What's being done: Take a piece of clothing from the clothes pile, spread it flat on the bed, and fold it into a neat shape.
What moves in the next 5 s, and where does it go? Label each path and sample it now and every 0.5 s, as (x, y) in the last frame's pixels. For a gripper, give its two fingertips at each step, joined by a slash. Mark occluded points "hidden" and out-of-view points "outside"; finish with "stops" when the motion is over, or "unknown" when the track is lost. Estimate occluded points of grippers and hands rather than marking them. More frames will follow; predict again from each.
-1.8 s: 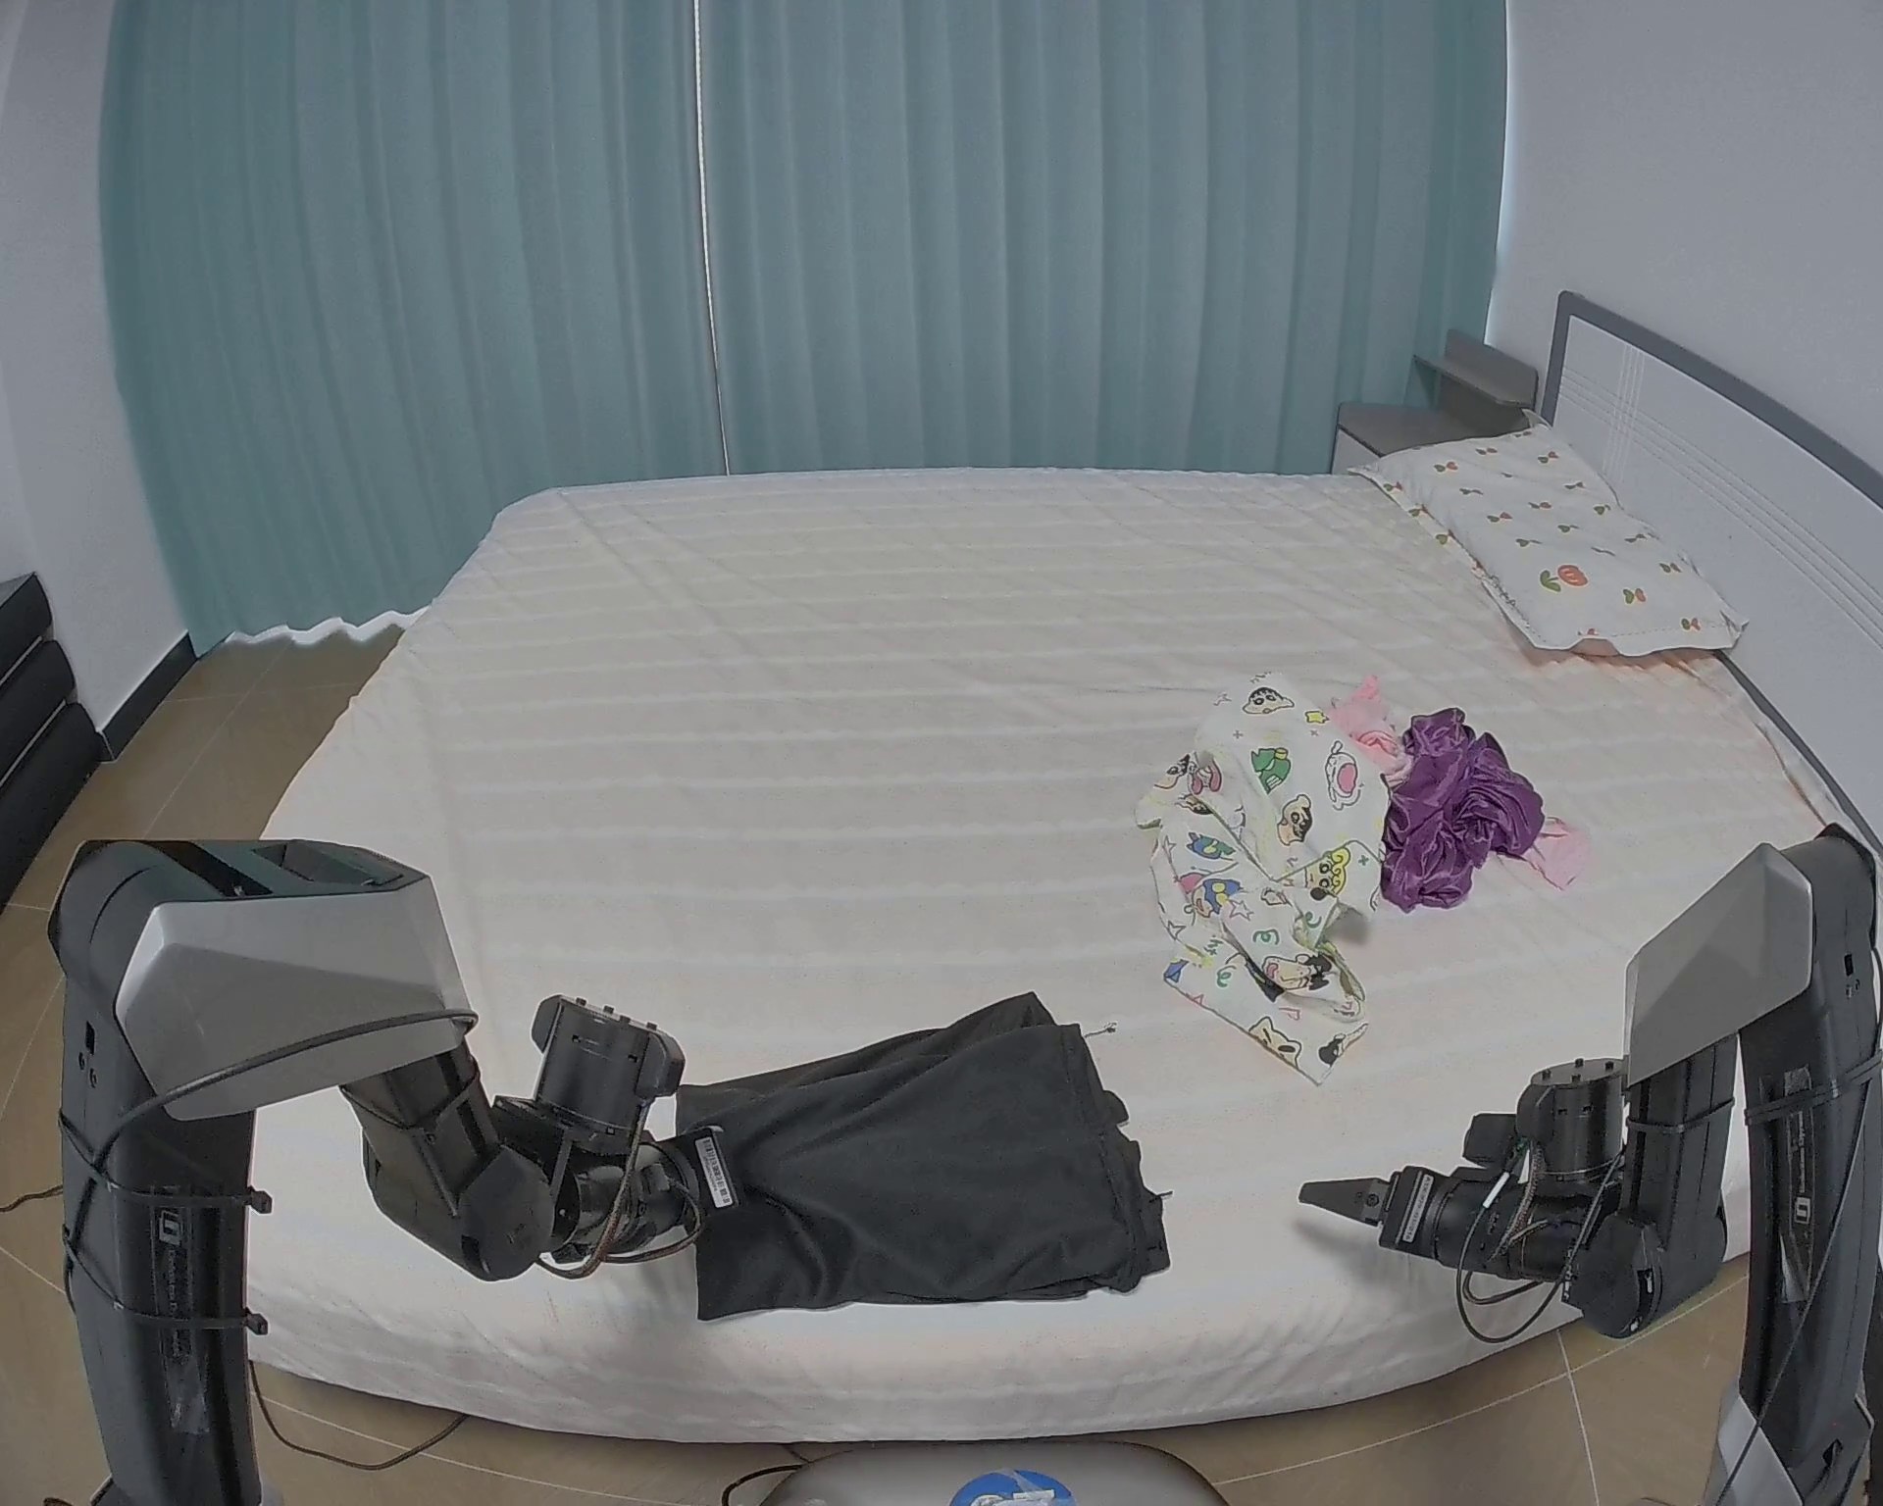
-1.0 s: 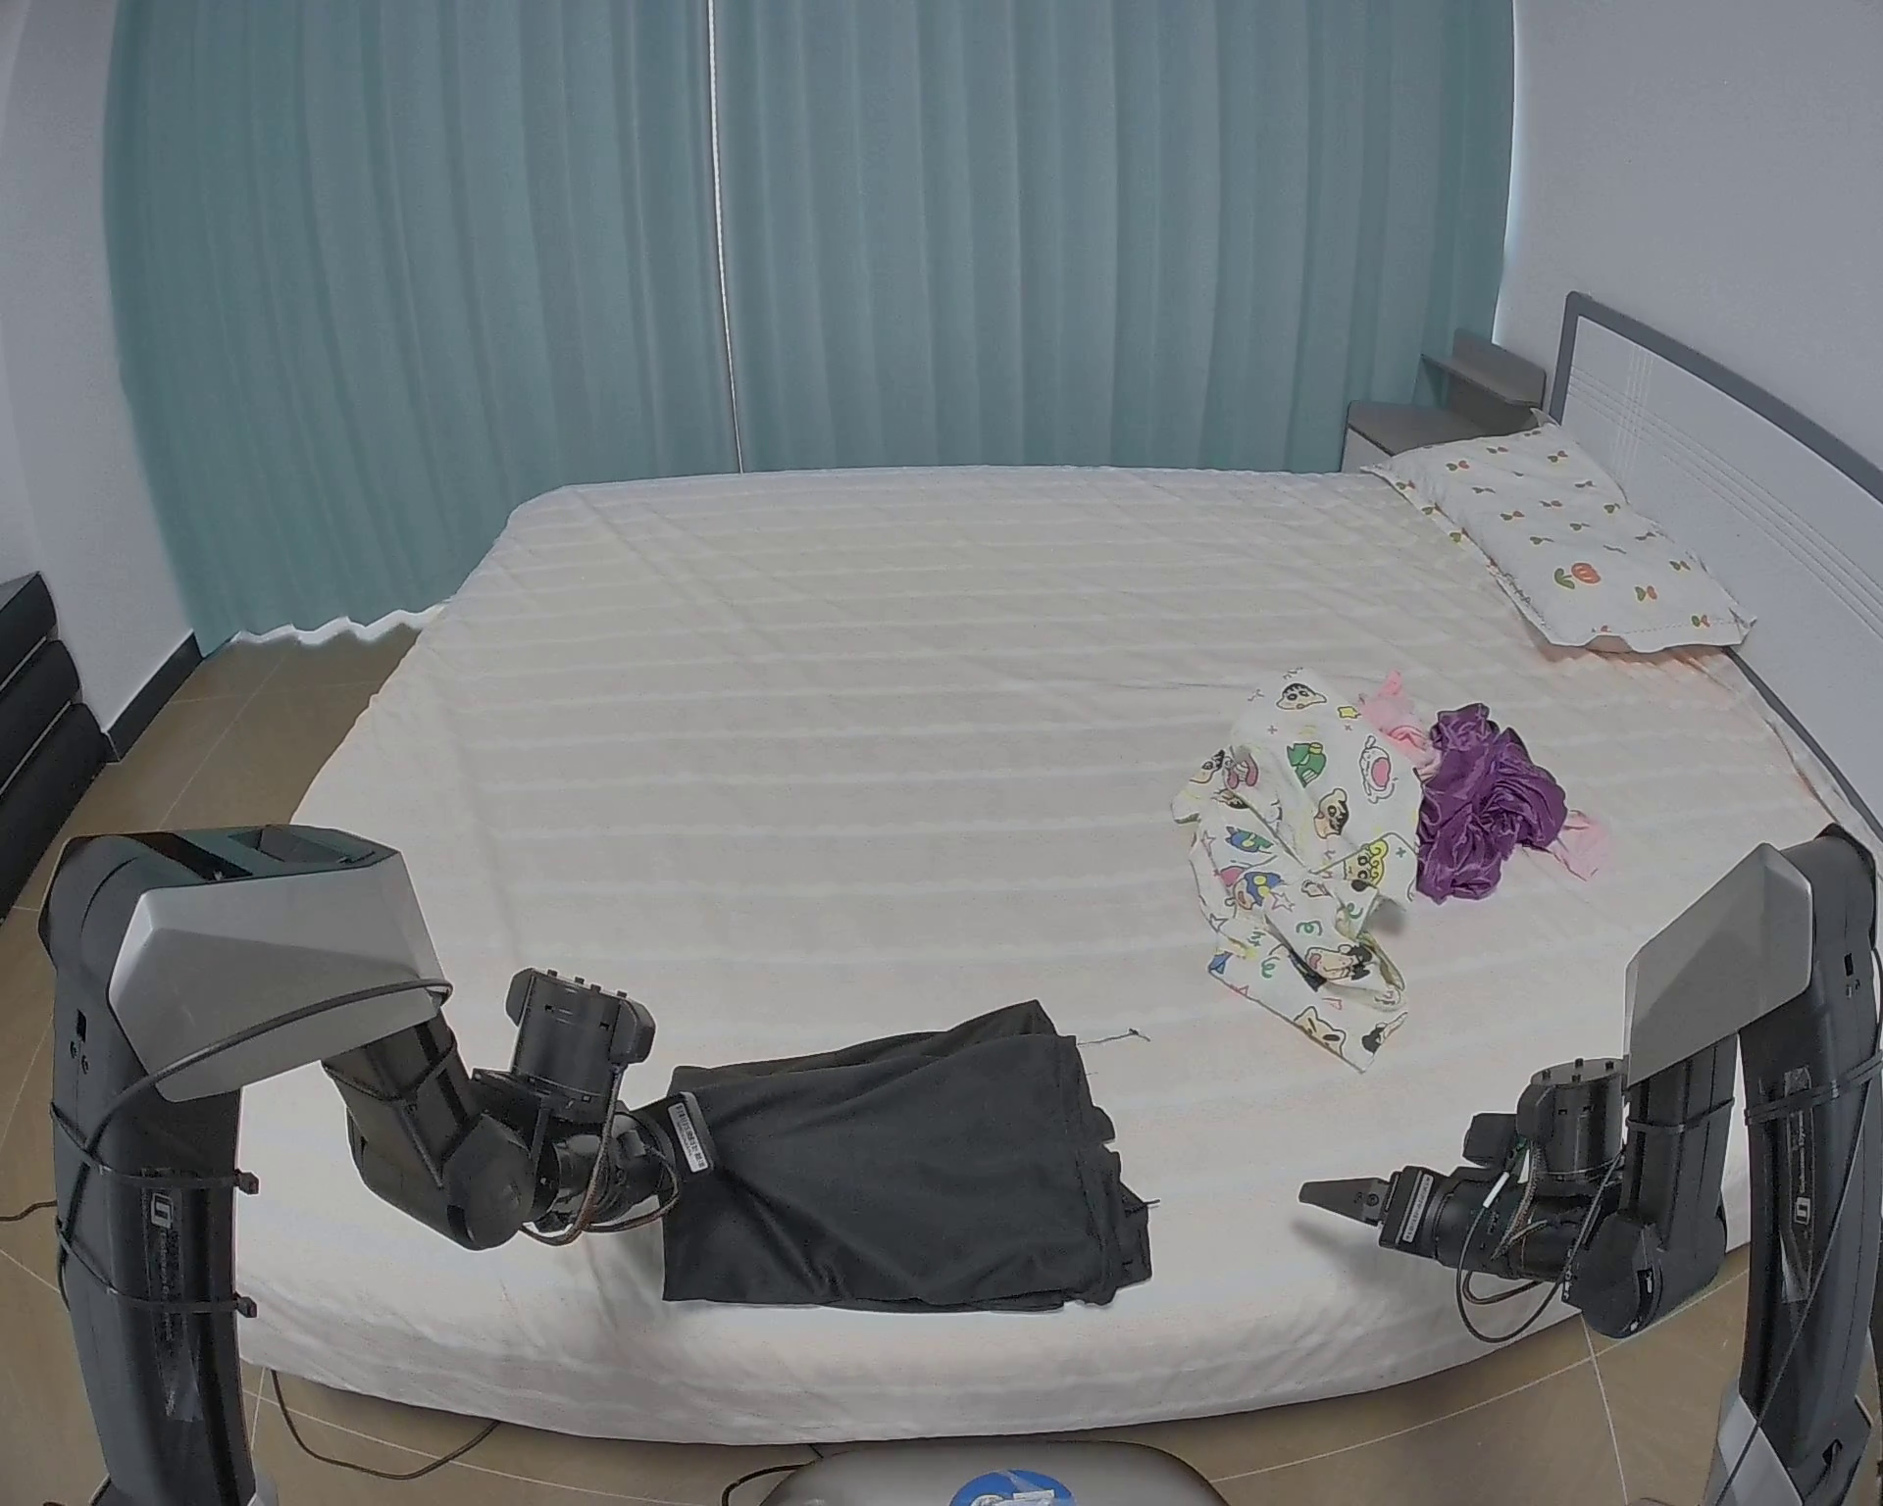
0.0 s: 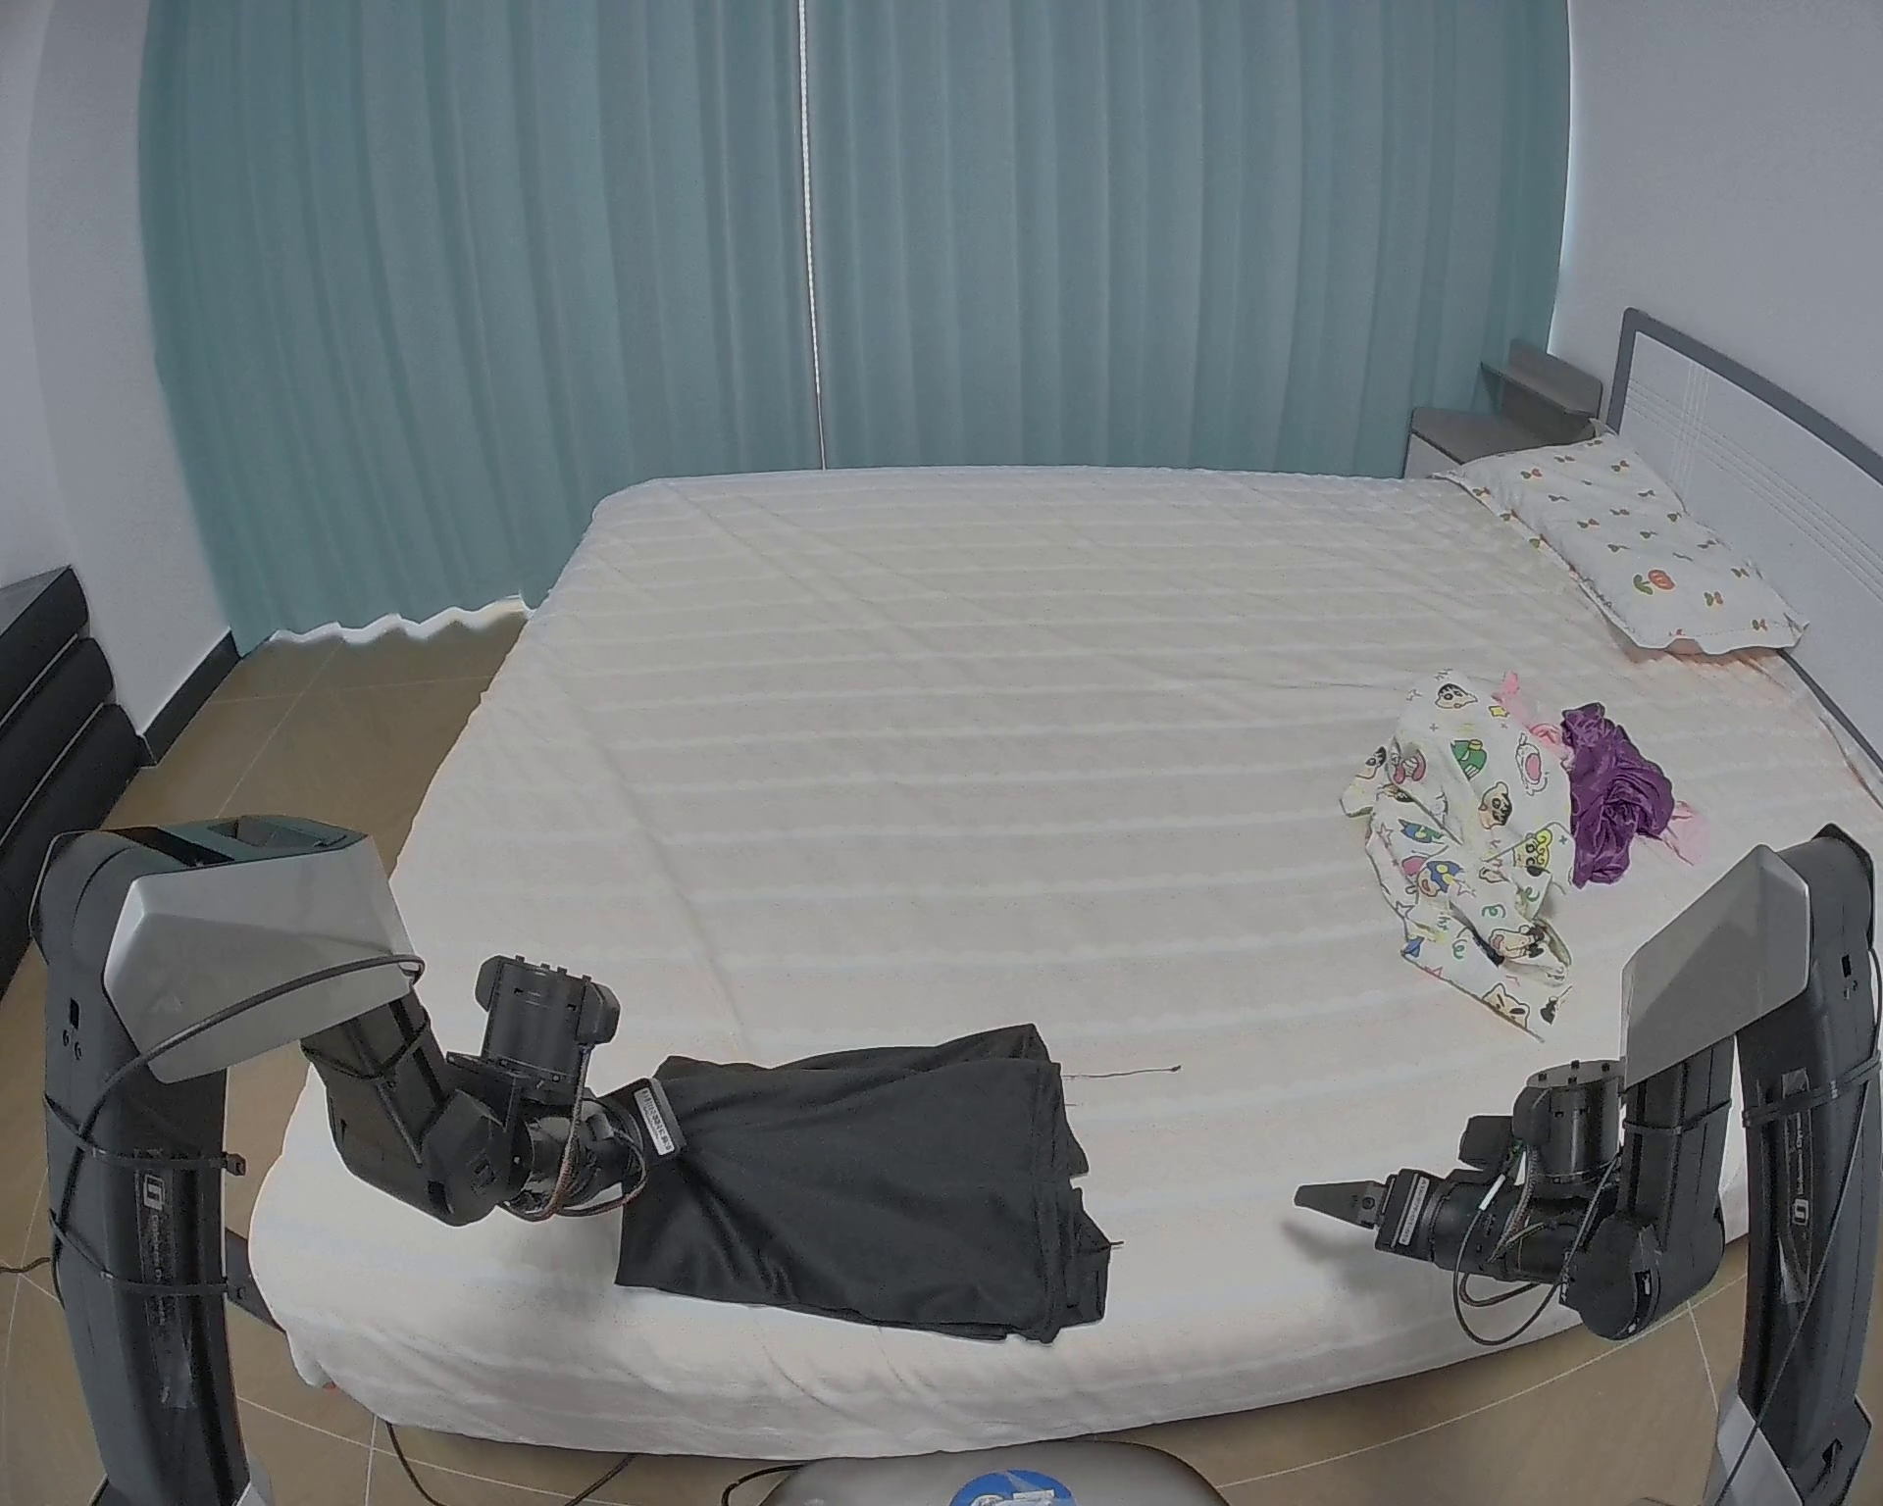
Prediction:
robot's left gripper: (640, 1148)/(665, 1137) (600, 1164)/(705, 1110) (589, 1129)/(678, 1055) (587, 1116)/(672, 1038) stops
robot's right gripper: (1308, 1181)/(1387, 1208) (1240, 1104)/(1330, 1132) (1100, 991)/(1188, 1038) (1022, 976)/(1111, 1030) (988, 1001)/(1080, 1056) (1023, 1033)/(1038, 1042) (1055, 1010)/(1061, 1013) (986, 989)/(1082, 1046) (1021, 1020)/(1036, 1029) (1064, 1004)/(1069, 1007) (1069, 1005)/(1086, 1014)

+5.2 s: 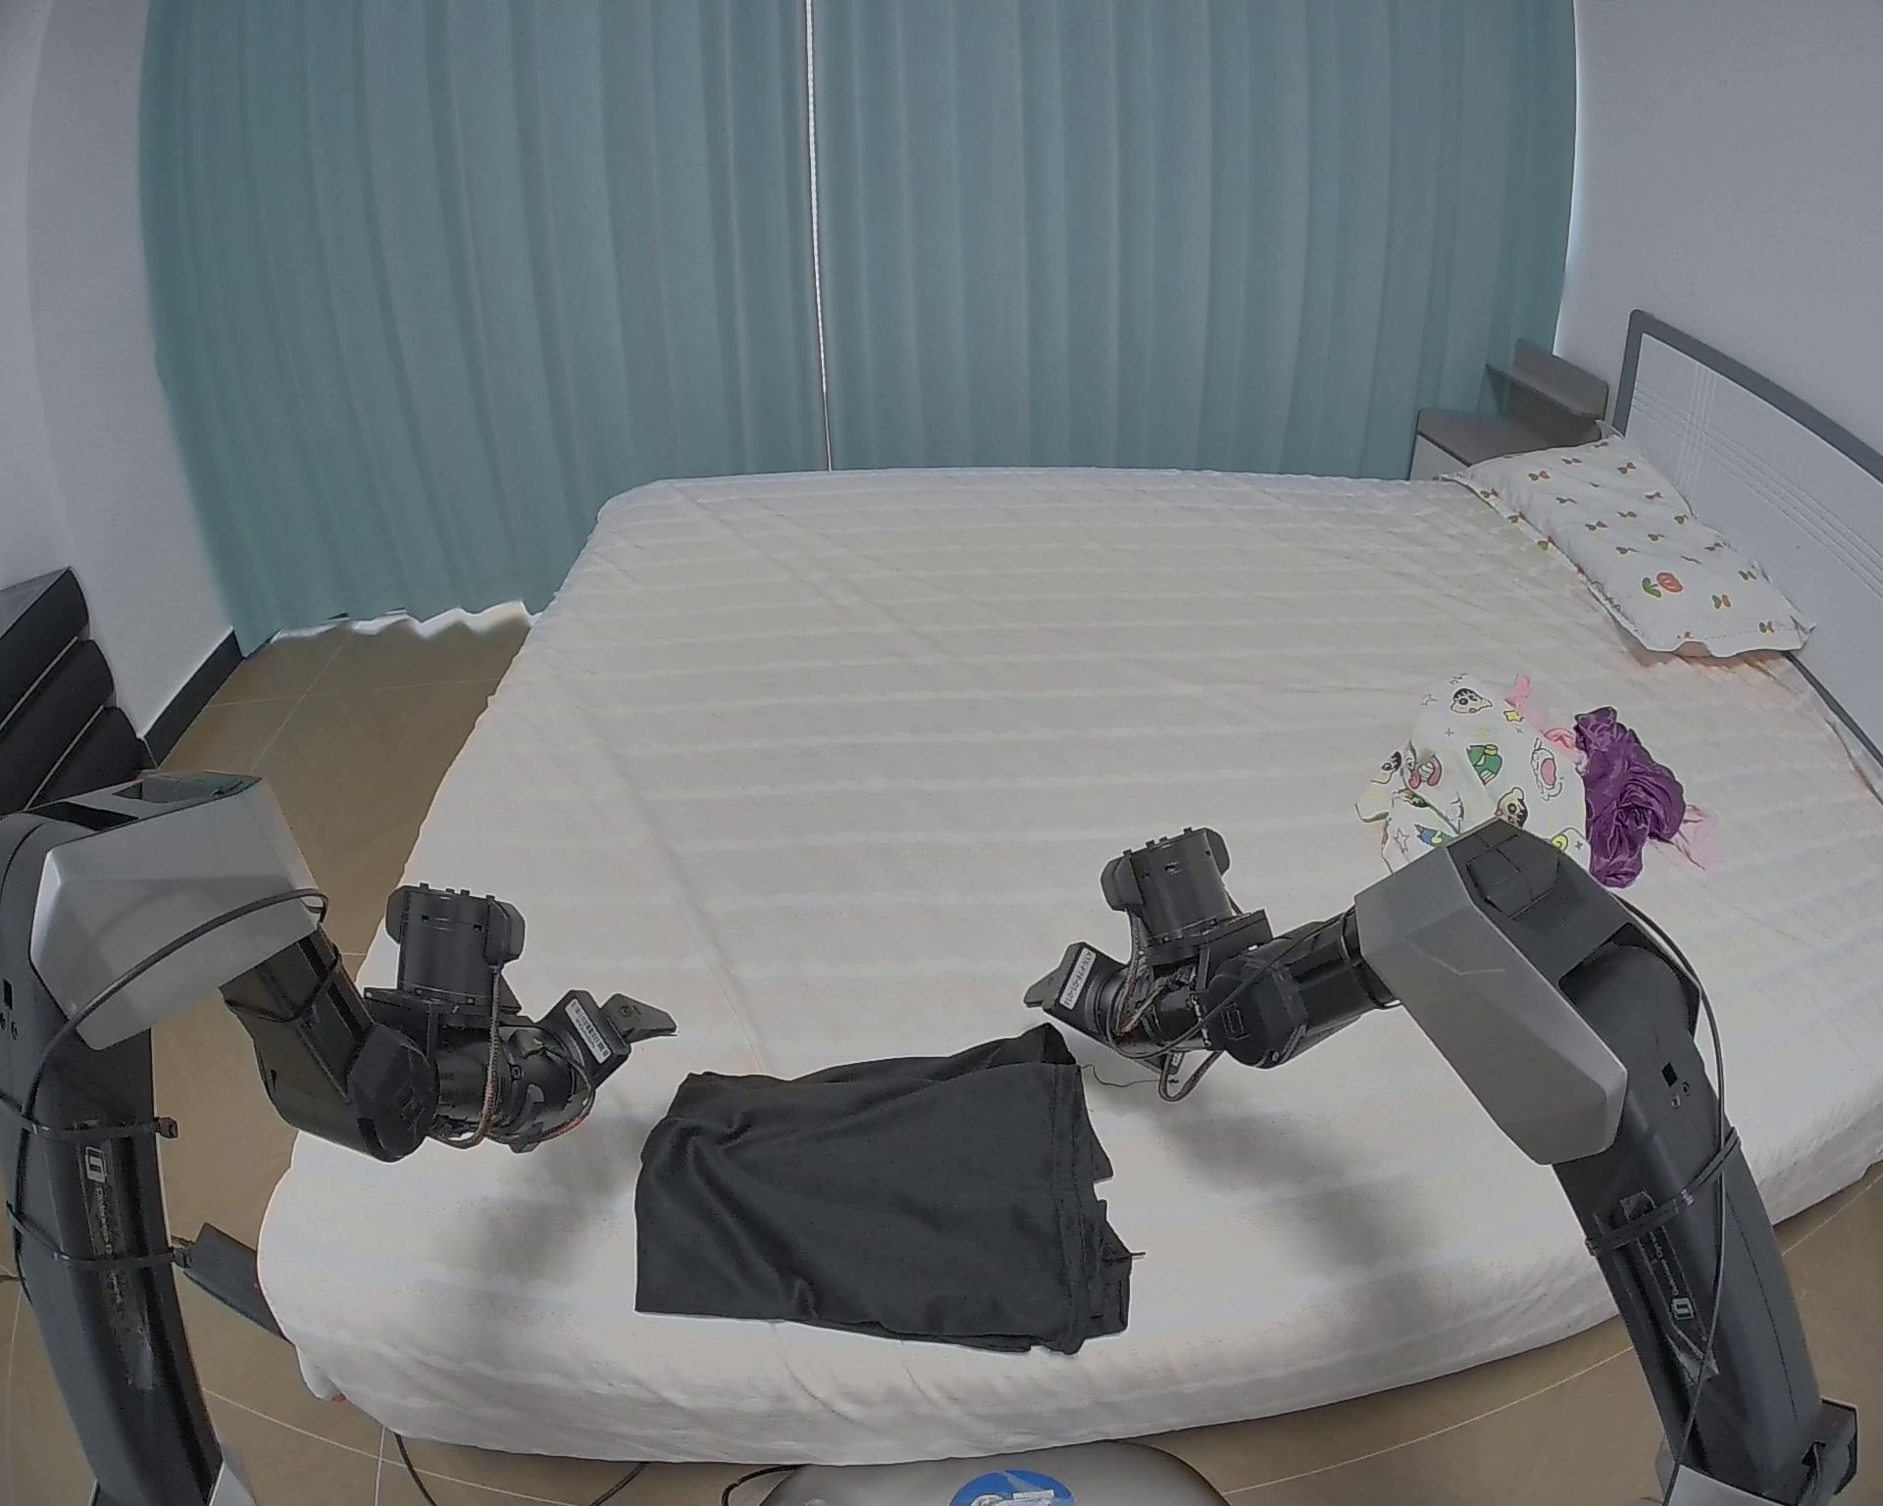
black garment: (891, 1200) (891, 1200) (891, 1200) (894, 1197) (909, 1178) (948, 1157) (971, 1151) (971, 1131) (970, 1110) (968, 1088) (980, 1091)
robot's left gripper: (587, 1105)/(672, 1025) (587, 1102)/(672, 1023) (588, 1100)/(673, 1021) (588, 1099)/(671, 1017) (588, 1099)/(671, 1017) (592, 1098)/(676, 1017) (624, 1101)/(715, 1024) (623, 1121)/(716, 1046) stops
robot's right gripper: (1024, 979)/(1108, 1028) (983, 977)/(1081, 1037) (1037, 1022)/(1043, 1025) (1057, 1006)/(1063, 1009) (1078, 977)/(1083, 980) (1130, 956)/(1135, 960) (1130, 933)/(1209, 986) (1114, 1056)/(1221, 1087) (1088, 1118)/(1199, 1124) (1158, 1163)/(1165, 1163) (1138, 1169)/(1210, 1163)

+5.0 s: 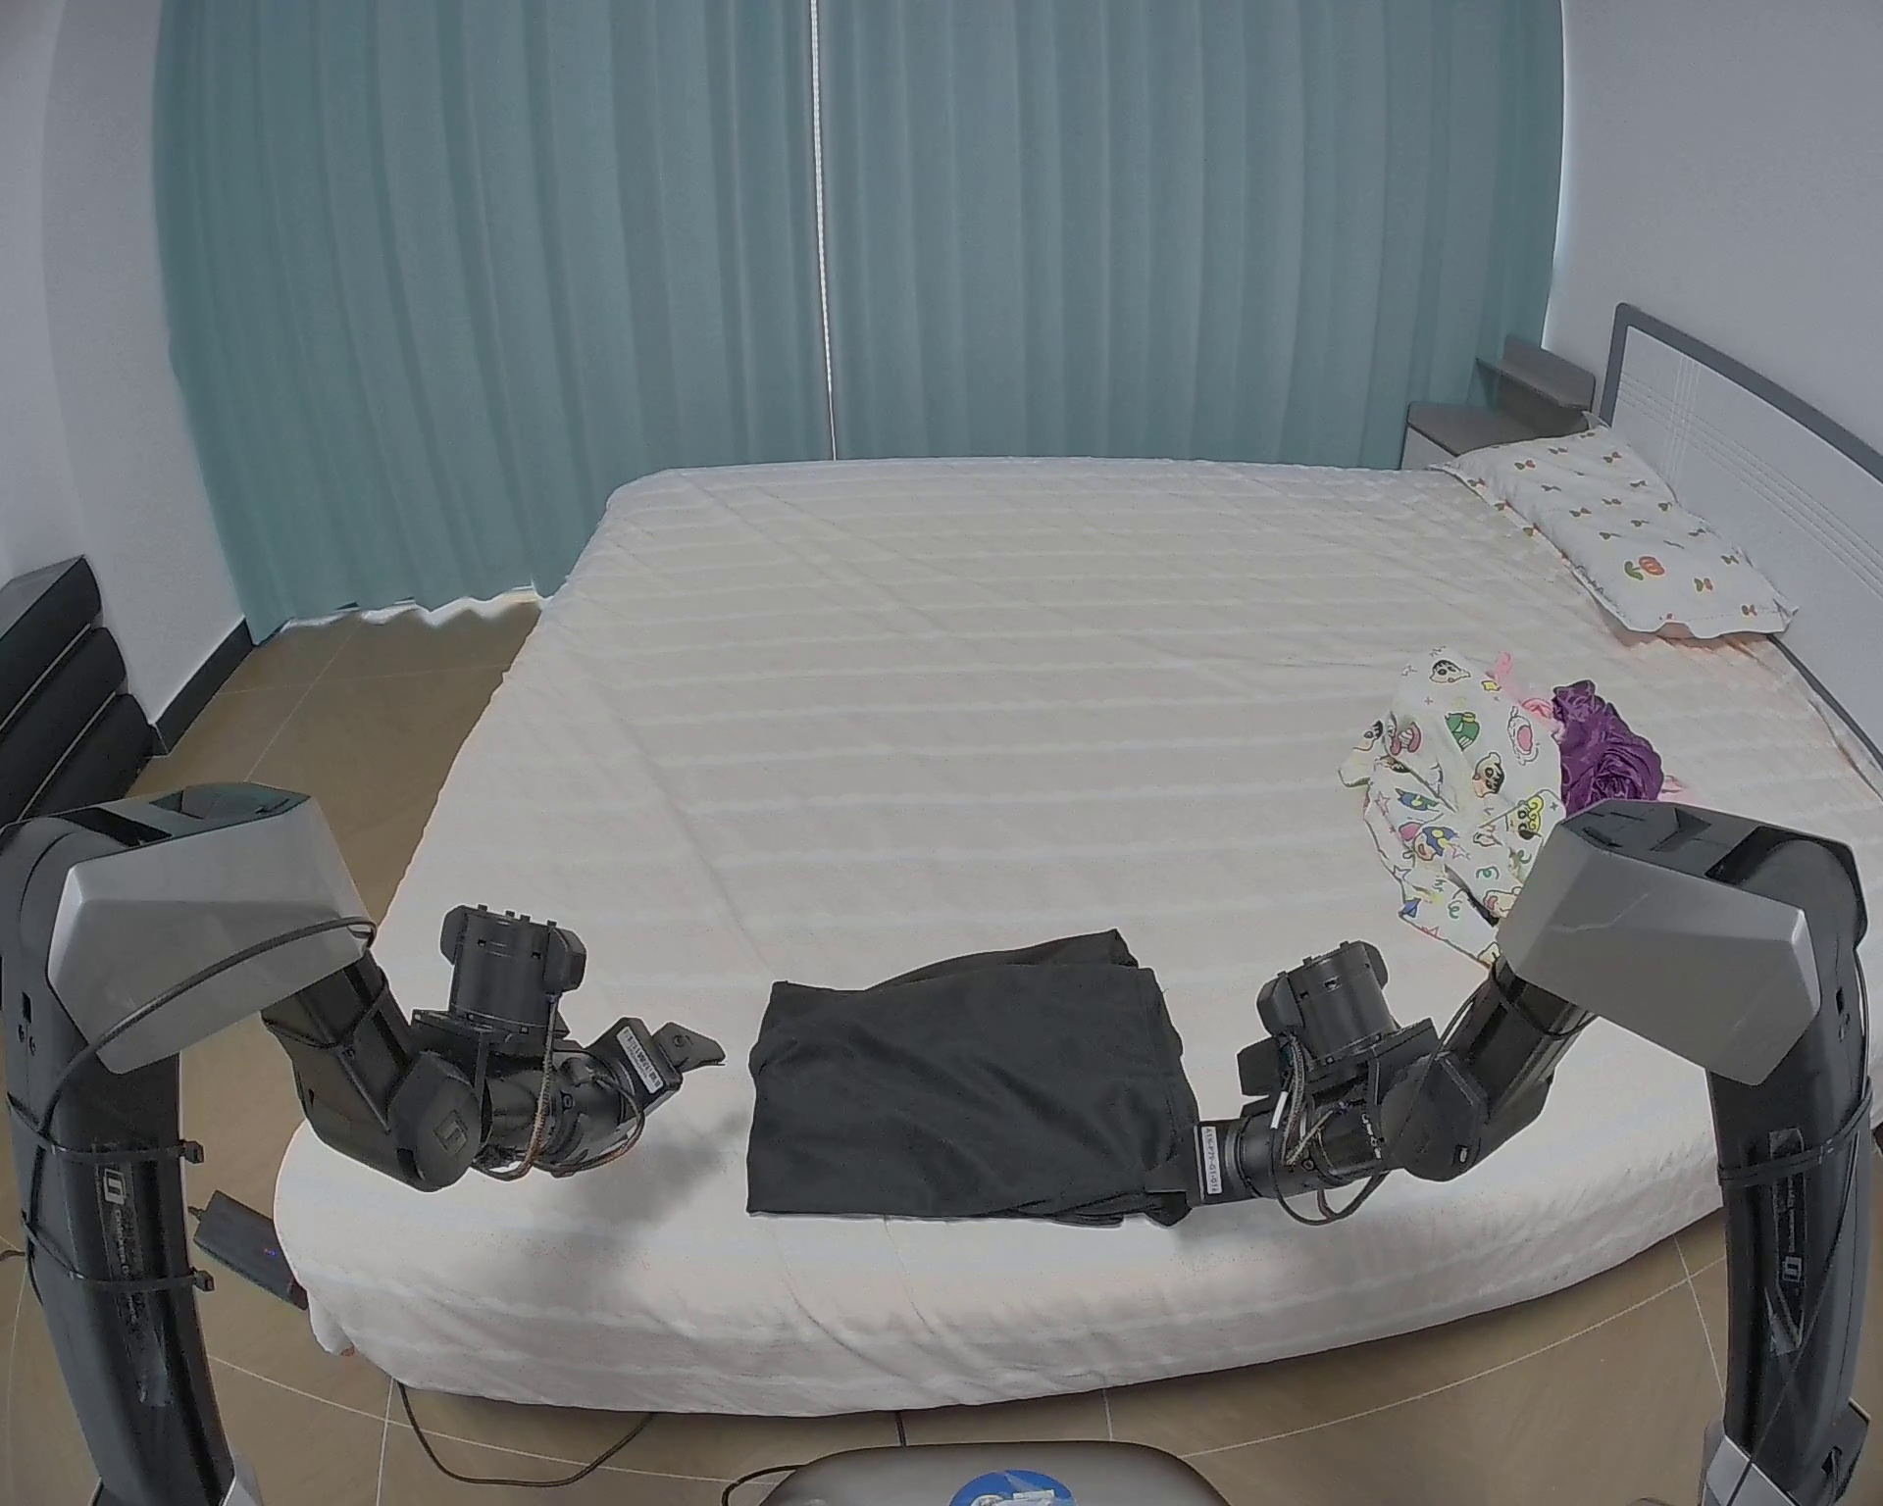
black garment: (980, 1091) (980, 1091) (980, 1091) (983, 1115) (986, 1138) stops
robot's left gripper: (626, 1129)/(720, 1054) (626, 1129)/(719, 1054) (630, 1115)/(715, 1028) (631, 1117)/(717, 1031) (631, 1117)/(717, 1031) (632, 1116)/(717, 1030) (632, 1117)/(717, 1030) (632, 1116)/(717, 1029) (632, 1116)/(717, 1029) (630, 1117)/(716, 1030) (576, 995)/(669, 899)
robot's right gripper: (1138, 1169)/(1210, 1163) (1101, 982)/(1205, 1012) (1086, 940)/(1186, 980) (1126, 973)/(1141, 979) (1148, 996)/(1165, 1003) (1089, 985)/(1167, 1013) (1143, 983)/(1148, 986) (1164, 960)/(1169, 963) (1179, 956)/(1186, 959) (1153, 907)/(1249, 954) (1313, 830)/(1416, 892)

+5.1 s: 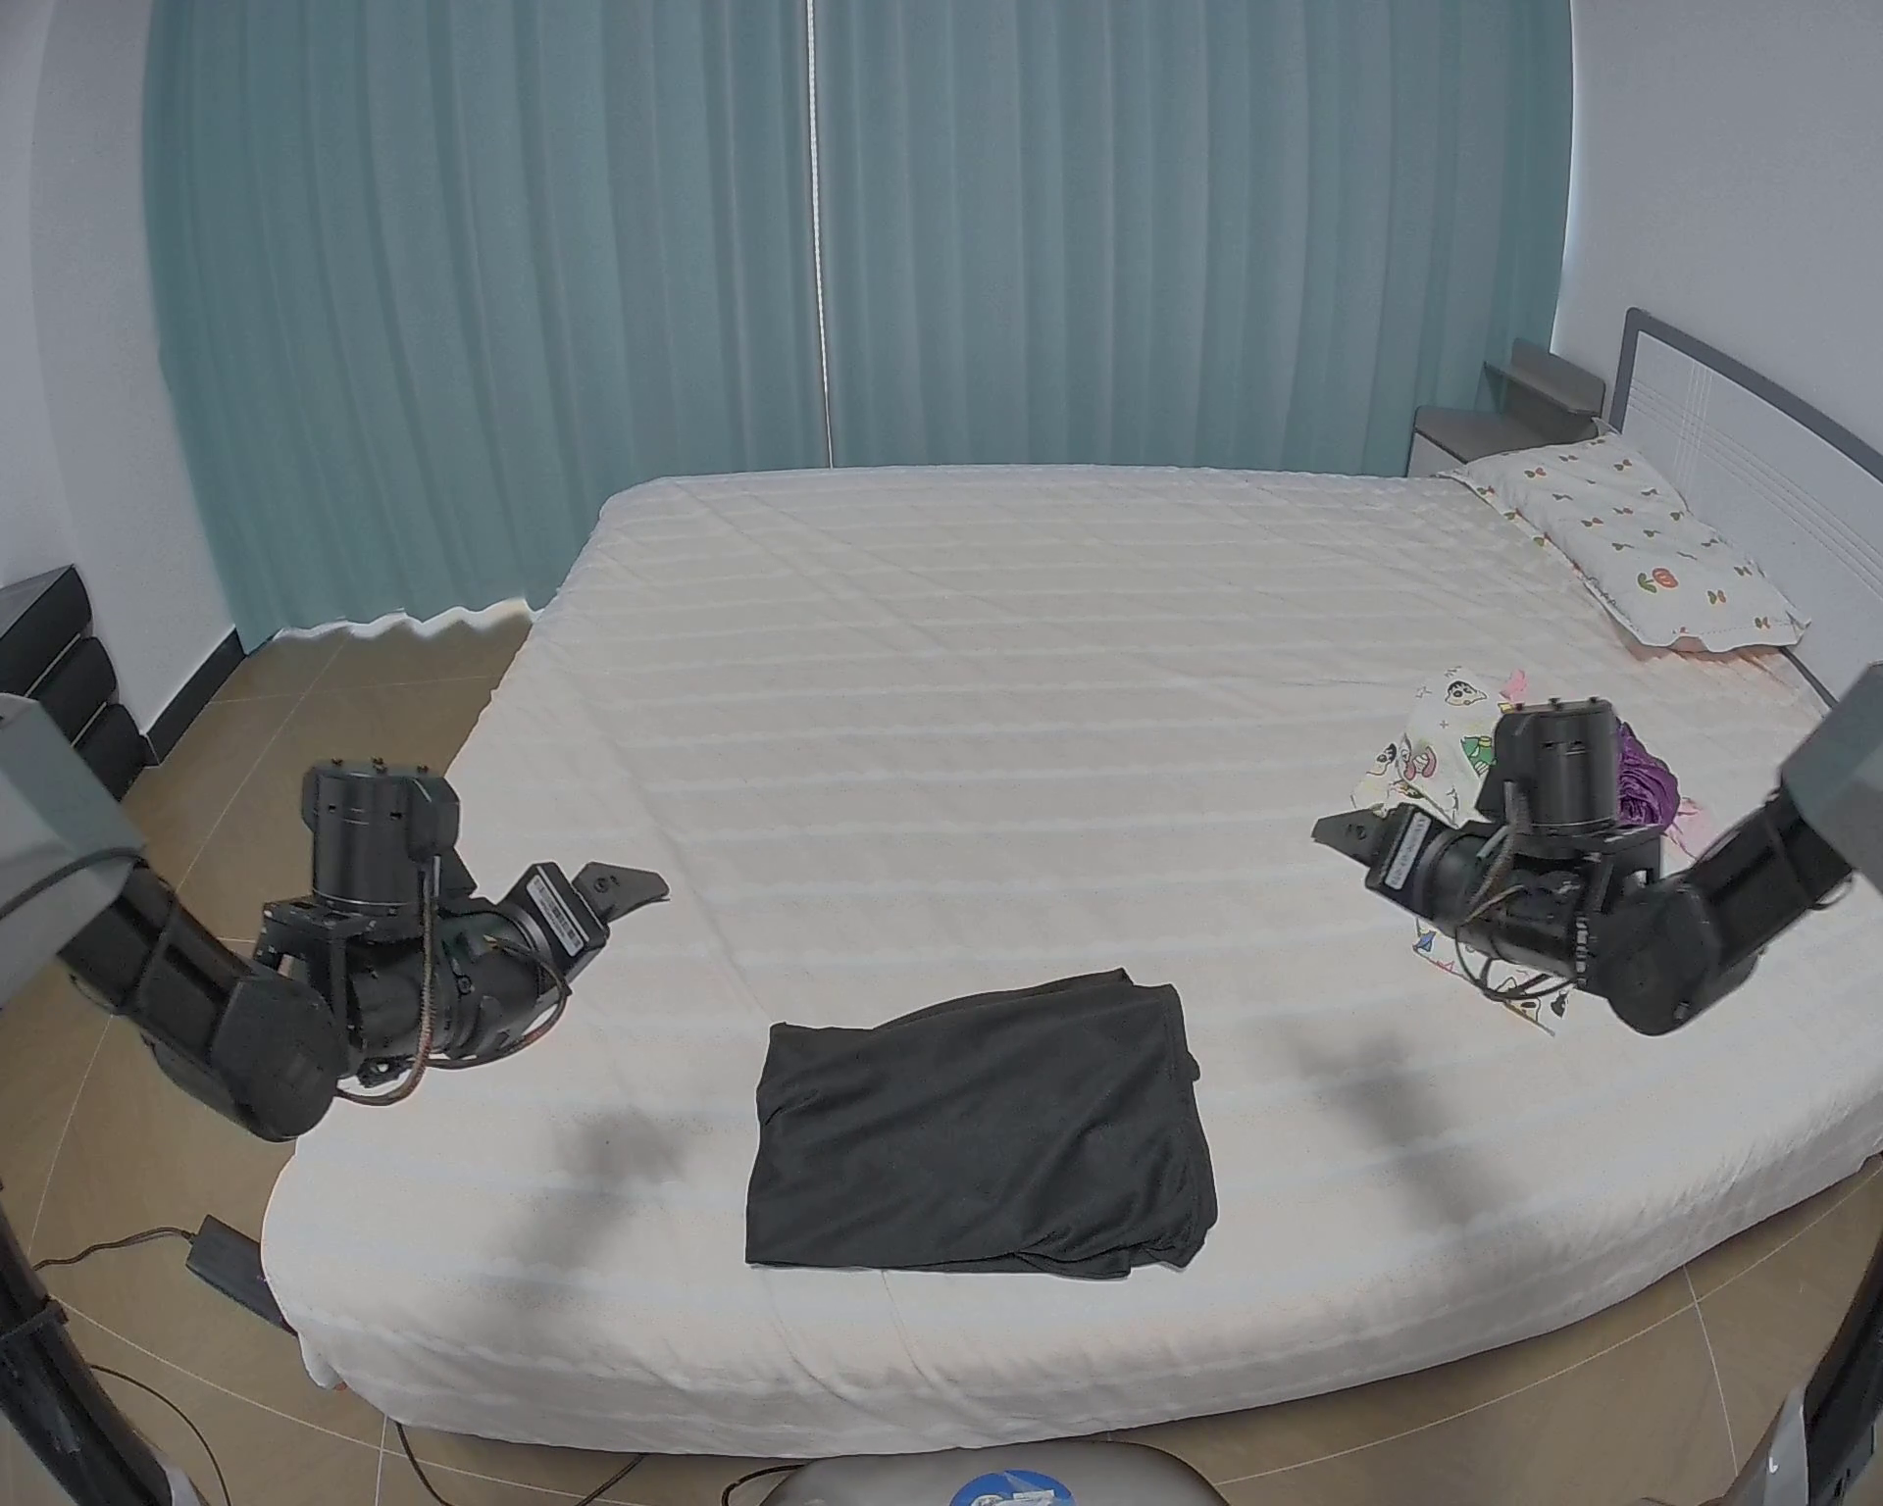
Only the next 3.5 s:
robot's left gripper: (556, 973)/(651, 875) (367, 928)/(475, 829) (34, 978)/(148, 941) outside/(28, 1145) outside/(94, 1253) (60, 1237)/(187, 1295) (97, 1256)/(237, 1340) (97, 1256)/(236, 1339)
robot's right gripper: (1355, 813)/(1459, 877) (1638, 825)/(1731, 881) (1821, 1095)/outside (1790, 1248)/outside (1769, 1273)/(1868, 1204) (1777, 1264)/(1867, 1206) (1771, 1266)/(1881, 1188) (1776, 1265)/(1878, 1187)

